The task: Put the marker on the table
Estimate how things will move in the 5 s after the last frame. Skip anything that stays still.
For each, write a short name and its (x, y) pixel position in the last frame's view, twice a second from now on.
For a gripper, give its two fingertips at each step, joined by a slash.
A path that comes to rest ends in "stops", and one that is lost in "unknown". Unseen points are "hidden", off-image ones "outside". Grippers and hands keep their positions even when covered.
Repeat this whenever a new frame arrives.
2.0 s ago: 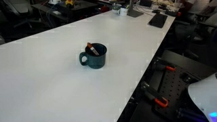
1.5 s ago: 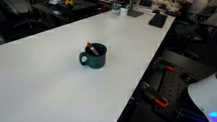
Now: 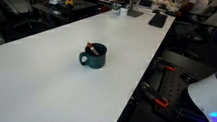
gripper: outside outside outside outside outside outside (114, 3)/(116, 4) (104, 11)/(107, 10) (100, 17)/(102, 17) (98, 20)/(100, 21) (98, 23)/(100, 23)

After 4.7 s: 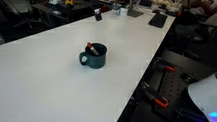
gripper: (98, 20)/(99, 20) (97, 28)/(100, 29) (95, 34)/(99, 35) (89, 33)/(93, 35) (87, 37)/(92, 38) (86, 40)/(91, 41) (87, 44)/(91, 45) (90, 44)/(90, 44) stops

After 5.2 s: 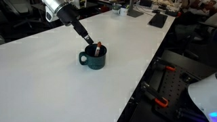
gripper: (90, 43)/(92, 44) (89, 45)/(91, 46) (93, 50)/(94, 52) (93, 44)/(92, 47) (94, 44)/(94, 46) (95, 43)/(96, 46) (95, 44)/(96, 46) (95, 44)/(96, 47) (96, 43)/(97, 46) (99, 45)/(100, 47) (101, 47)/(101, 49)

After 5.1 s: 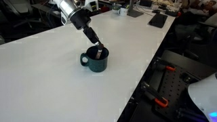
brown-capped marker: (99, 54) (99, 59) (101, 61) stops
gripper: (101, 47)/(101, 49) (102, 48)/(102, 48) (103, 48)/(103, 49) (103, 47)/(103, 49) (100, 47)/(100, 49) (97, 46)/(97, 49) (94, 44)/(94, 47) (91, 47)/(92, 50) (92, 46)/(93, 50) (95, 46)/(97, 50) (95, 46)/(97, 50)

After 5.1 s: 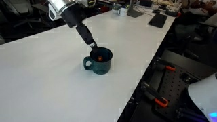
brown-capped marker: (101, 61) (101, 61) (101, 61) (101, 61) (101, 61) (101, 61) (102, 60) (104, 58) (104, 58) (104, 58) (100, 57)
dark green mug: (99, 61) (99, 61) (99, 61) (100, 61) (100, 61) (99, 61) (101, 60) (104, 59) (104, 59) (104, 59) (101, 59)
gripper: (95, 47)/(97, 51) (97, 54)/(99, 61) (100, 57)/(100, 64) (101, 57)/(101, 65) (101, 58)/(101, 64) (101, 56)/(100, 64) (101, 57)/(101, 62) (100, 56)/(100, 59) (100, 56)/(100, 59) (99, 56)/(99, 58) (95, 54)/(95, 58)

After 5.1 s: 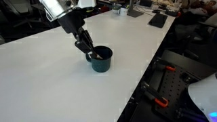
brown-capped marker: (99, 57) (99, 57) (100, 57) (101, 58) (102, 58) (100, 57) (103, 44) (111, 40) (120, 39) (127, 40) (126, 48)
dark green mug: (100, 59) (100, 59) (101, 59) (103, 60) stops
gripper: (94, 54)/(94, 57) (94, 53)/(94, 57) (96, 53)/(96, 60) (97, 55)/(97, 58) (97, 55)/(97, 57) (94, 52)/(94, 55) (97, 36)/(97, 39) (107, 21)/(108, 24) (122, 23)/(121, 25) (124, 35)/(125, 37) (122, 46)/(123, 48)

